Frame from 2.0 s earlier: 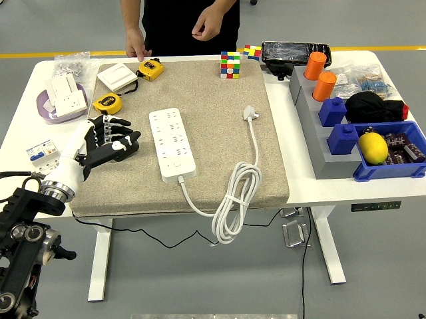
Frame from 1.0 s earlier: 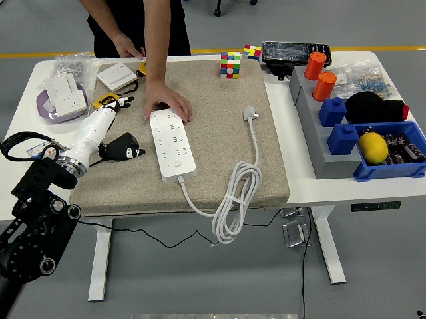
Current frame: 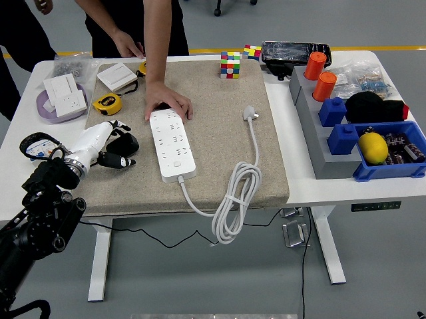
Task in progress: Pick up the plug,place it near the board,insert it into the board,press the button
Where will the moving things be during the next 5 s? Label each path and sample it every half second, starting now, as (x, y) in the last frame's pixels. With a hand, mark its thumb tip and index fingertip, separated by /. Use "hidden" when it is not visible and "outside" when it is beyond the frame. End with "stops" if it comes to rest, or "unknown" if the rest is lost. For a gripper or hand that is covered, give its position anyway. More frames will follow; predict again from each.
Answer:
black power adapter plug: (124, 146) (124, 148) (123, 146) (123, 145) (143, 135) (168, 139) (163, 137) (154, 137) (151, 140) (150, 141) (148, 142)
left robot hand: (135, 162)/(130, 130) (128, 158)/(124, 139) (126, 156)/(120, 138) (126, 155)/(120, 137) (146, 146)/(141, 125) (169, 150)/(168, 128) (164, 147)/(164, 126) (155, 147)/(153, 127) (152, 149)/(150, 129) (151, 152)/(149, 131) (149, 153)/(148, 131)
human hand on the left: (144, 53)/(142, 58) (174, 50)/(167, 70) (182, 84)/(173, 103) (180, 86)/(172, 106) (184, 84)/(172, 106) (185, 83)/(172, 106) (186, 83)/(172, 106) (187, 82)/(172, 106) (189, 79)/(172, 106) stops

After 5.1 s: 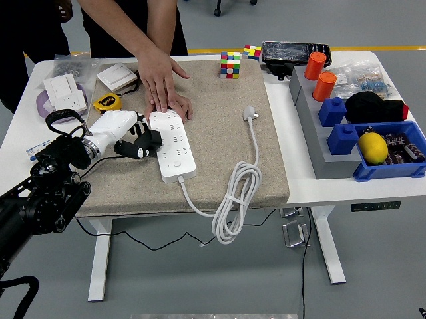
left robot hand: (148, 153)/(148, 132) (147, 152)/(146, 132) (146, 152)/(145, 132) (146, 153)/(145, 132) (146, 154)/(145, 132) (146, 158)/(146, 132) (148, 142)/(147, 115) (150, 103)/(139, 93) (159, 136)/(149, 130) (167, 147)/(154, 139) (172, 143)/(159, 134)

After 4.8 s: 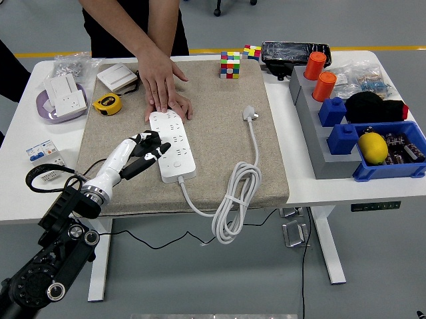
left robot hand: (170, 144)/(157, 135) (174, 142)/(162, 133) (188, 144)/(176, 133) (201, 144)/(189, 130) (201, 142)/(189, 126) (196, 133)/(183, 114) (177, 149)/(160, 130) (187, 154)/(170, 133) (203, 155)/(187, 128) (221, 173)/(214, 139) (214, 202)/(222, 169)

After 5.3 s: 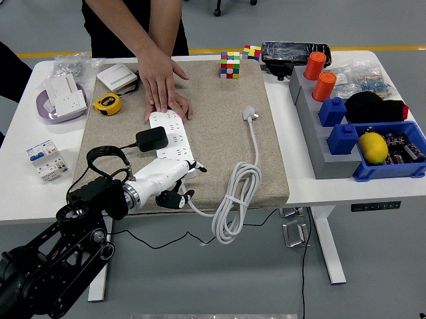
left robot hand: (194, 192)/(206, 171) (178, 181)/(188, 159) (173, 180)/(182, 159) (170, 182)/(179, 162) (171, 183)/(180, 164) (173, 171)/(182, 150) (156, 141)/(157, 124) (124, 106)/(114, 96) (89, 81)/(93, 76) (90, 89)/(87, 62) (114, 136)/(94, 96)
human hand on the left: (188, 79)/(172, 106) (188, 78)/(172, 106) (189, 78)/(172, 106) (190, 76)/(172, 106) (191, 76)/(173, 106) (191, 76)/(172, 106) (179, 95)/(170, 120) (160, 126)/(167, 143) stops

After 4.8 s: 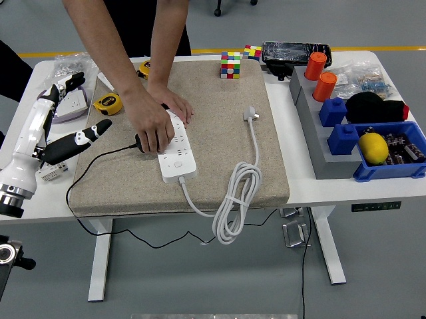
left robot hand: (111, 122)/(84, 75) (120, 157)/(110, 128) (128, 169)/(132, 141) (149, 182)/(157, 153) (168, 183)/(179, 158) (167, 180)/(180, 158) (166, 176)/(180, 160) (167, 180)/(181, 163) (166, 179)/(179, 162) (165, 181)/(179, 164) (165, 184)/(180, 165)
human hand on the left: (164, 126)/(170, 143) (163, 126)/(169, 142) (185, 111)/(177, 128) (183, 76)/(169, 100) (184, 78)/(169, 102) (185, 78)/(168, 103) (186, 77)/(168, 103) (186, 76)/(168, 103) stops

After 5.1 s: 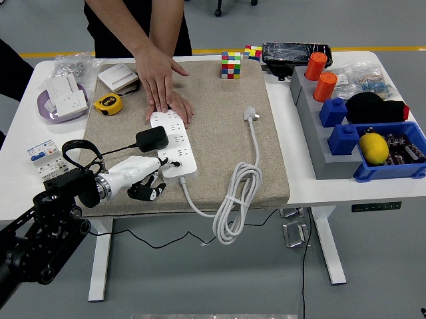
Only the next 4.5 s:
left robot hand: (165, 185)/(180, 165) (170, 158)/(180, 138) (182, 125)/(176, 102) (181, 110)/(166, 73) (171, 141)/(165, 94) (160, 154)/(162, 112) (156, 153)/(156, 120) (155, 148)/(152, 127) (153, 147)/(150, 128) (152, 148)/(148, 128)

